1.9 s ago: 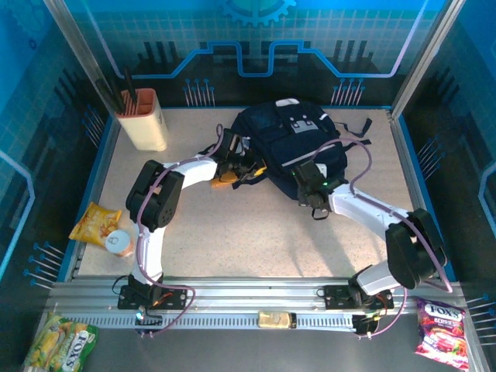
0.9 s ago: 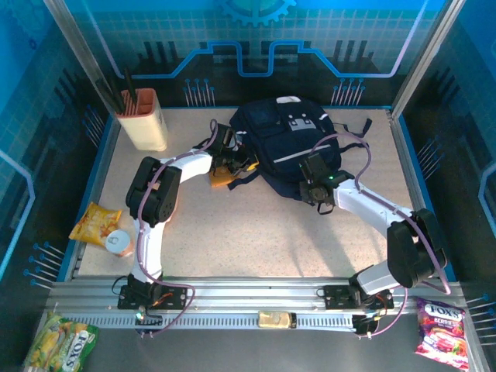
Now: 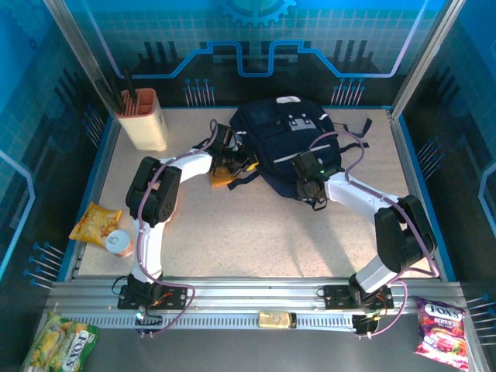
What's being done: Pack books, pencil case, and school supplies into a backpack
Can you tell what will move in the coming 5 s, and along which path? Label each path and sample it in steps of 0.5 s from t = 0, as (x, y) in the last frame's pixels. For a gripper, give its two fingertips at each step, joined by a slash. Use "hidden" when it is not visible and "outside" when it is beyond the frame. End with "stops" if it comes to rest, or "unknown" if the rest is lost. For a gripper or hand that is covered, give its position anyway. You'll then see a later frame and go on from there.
left gripper: (257, 160)/(258, 164) (257, 160)/(258, 164) (250, 167)/(252, 170) (244, 174)/(245, 177) (240, 178)/(241, 181) (245, 174)/(247, 177) (243, 172)/(245, 175) (241, 170)/(243, 173) (259, 172)/(258, 177) (267, 173)/(266, 179) (269, 174)/(267, 179)
right gripper: (298, 191)/(299, 187) (299, 192)/(300, 188) (283, 191)/(284, 187) (266, 190)/(267, 187) (253, 189)/(255, 186) (268, 195)/(269, 192) (283, 192)/(284, 189) (293, 189)/(294, 186) stops

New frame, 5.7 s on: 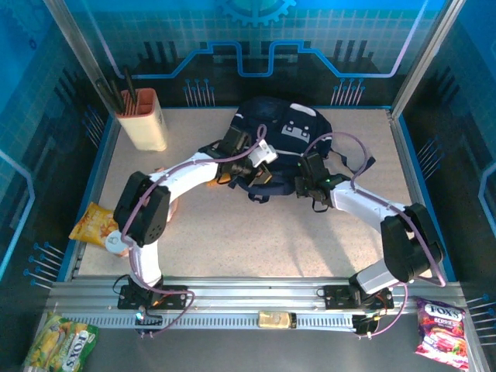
navy blue backpack: (278, 145) (273, 146) (273, 147) (275, 157) (277, 164) (277, 164) (276, 162) (275, 160) (271, 167) (269, 171) (269, 171)
left gripper: (270, 174)/(269, 178) (262, 168)/(261, 171) (263, 168)/(262, 171) (282, 189)/(279, 193) (292, 198)/(288, 202) (290, 192)/(284, 195) (289, 186)/(284, 189) (285, 179)/(281, 181) (275, 181)/(272, 184) (271, 185)/(268, 187) (270, 185)/(267, 188)
right gripper: (297, 185)/(298, 182) (304, 172)/(304, 169) (310, 166)/(312, 161) (317, 167)/(320, 159) (321, 166)/(325, 158) (322, 167)/(325, 159) (320, 166)/(324, 158) (316, 165)/(320, 157) (305, 153)/(308, 143) (300, 155)/(305, 143) (300, 160)/(304, 149)

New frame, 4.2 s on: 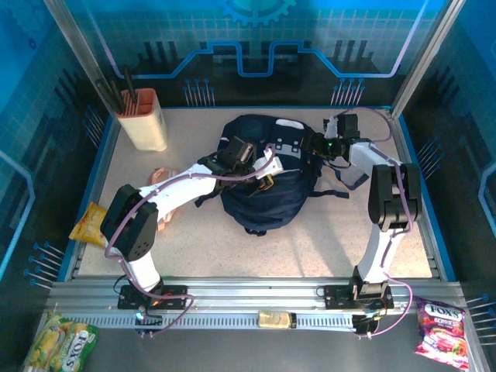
navy blue backpack: (270, 170) (269, 171) (269, 171) (269, 171) (269, 171) (270, 170) (273, 165) (275, 162) (275, 160) stops
left gripper: (272, 184)/(269, 186) (270, 185)/(267, 188) (270, 185)/(267, 188) (270, 185)/(267, 188) (271, 183)/(268, 185) (273, 180)/(269, 183) (281, 170)/(279, 173) (288, 163)/(285, 166) stops
right gripper: (301, 149)/(305, 138) (299, 159)/(305, 146) (300, 161)/(303, 152) (301, 162)/(302, 157) (303, 163)/(304, 159) (305, 165)/(306, 162) (308, 165)/(308, 162) (293, 173)/(294, 169) (299, 172)/(300, 166) (309, 168)/(310, 160) (312, 169)/(303, 151)

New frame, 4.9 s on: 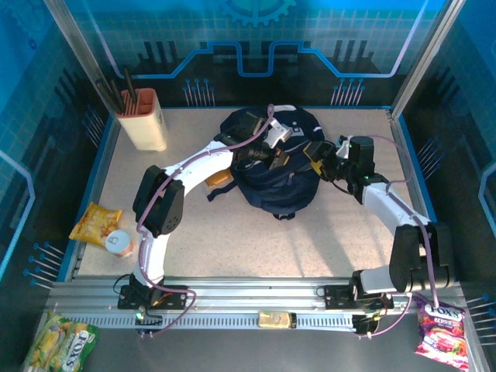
left gripper: (288, 157)/(286, 162) (286, 165)/(284, 172) (284, 172)/(283, 182) (283, 177)/(282, 188) (284, 179)/(283, 188) (284, 180)/(284, 188) (284, 178)/(284, 184) stops
right gripper: (313, 169)/(305, 150) (307, 167)/(299, 151) (301, 166)/(293, 152) (297, 165)/(290, 152) stops

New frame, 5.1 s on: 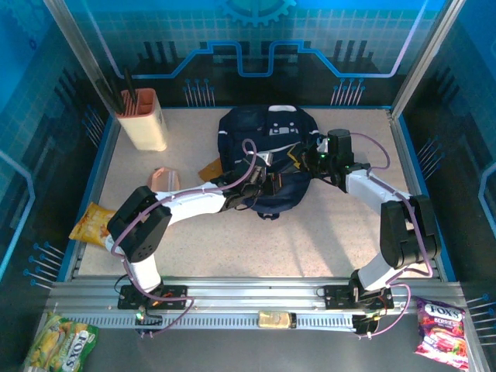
navy blue backpack: (268, 157) (274, 158) (284, 160) (287, 161) (290, 163) (292, 164) (290, 163) stops
pink pencil case: (162, 198) (162, 198) (162, 198) (162, 198) (162, 198) (162, 198) (162, 198) (162, 198) (161, 199) (161, 200) (188, 184)
left gripper: (281, 179)/(281, 182) (257, 181)/(257, 184) (275, 184)/(274, 188) (269, 176)/(268, 179) (262, 167)/(262, 170) (257, 158)/(257, 162) (233, 158)/(233, 166) (202, 173)/(189, 176) (185, 182)/(168, 180) (175, 183)/(168, 181) (190, 164)/(184, 166)
right gripper: (295, 166)/(288, 153) (305, 168)/(298, 157) (308, 177)/(301, 161) (310, 177)/(303, 162) (312, 176)/(305, 162) (312, 175)/(305, 162) (305, 173)/(297, 161) (308, 173)/(300, 161) (312, 174)/(304, 161) (312, 173)/(304, 160) (281, 174)/(281, 161)

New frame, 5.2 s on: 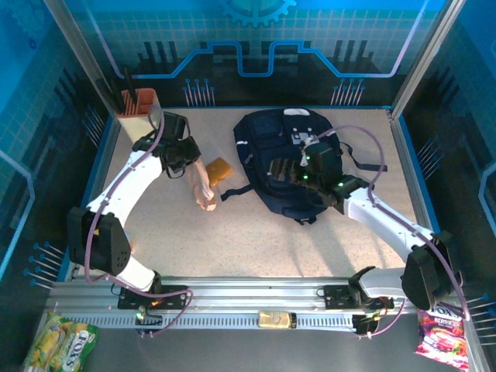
pink pencil case: (198, 178) (221, 174) (223, 173) (261, 158) (298, 144) (333, 136) (349, 148) (349, 149) (357, 158) (349, 172) (312, 170)
left gripper: (195, 157)/(191, 160) (212, 152)/(208, 157) (215, 150)/(211, 155) (238, 156)/(234, 162) (262, 161)/(258, 169) (284, 170)/(279, 179) (296, 188)/(287, 193) (291, 182)/(286, 185) (290, 170)/(285, 174) (289, 155)/(285, 158) (290, 152)/(286, 155)
right gripper: (269, 175)/(272, 161) (223, 202)/(219, 186) (220, 198)/(218, 191) (257, 186)/(257, 179) (294, 173)/(295, 167) (327, 165)/(330, 159) (340, 173)/(343, 167) (340, 174)/(344, 168) (345, 181)/(348, 176) (339, 190)/(342, 185) (312, 184)/(315, 179)

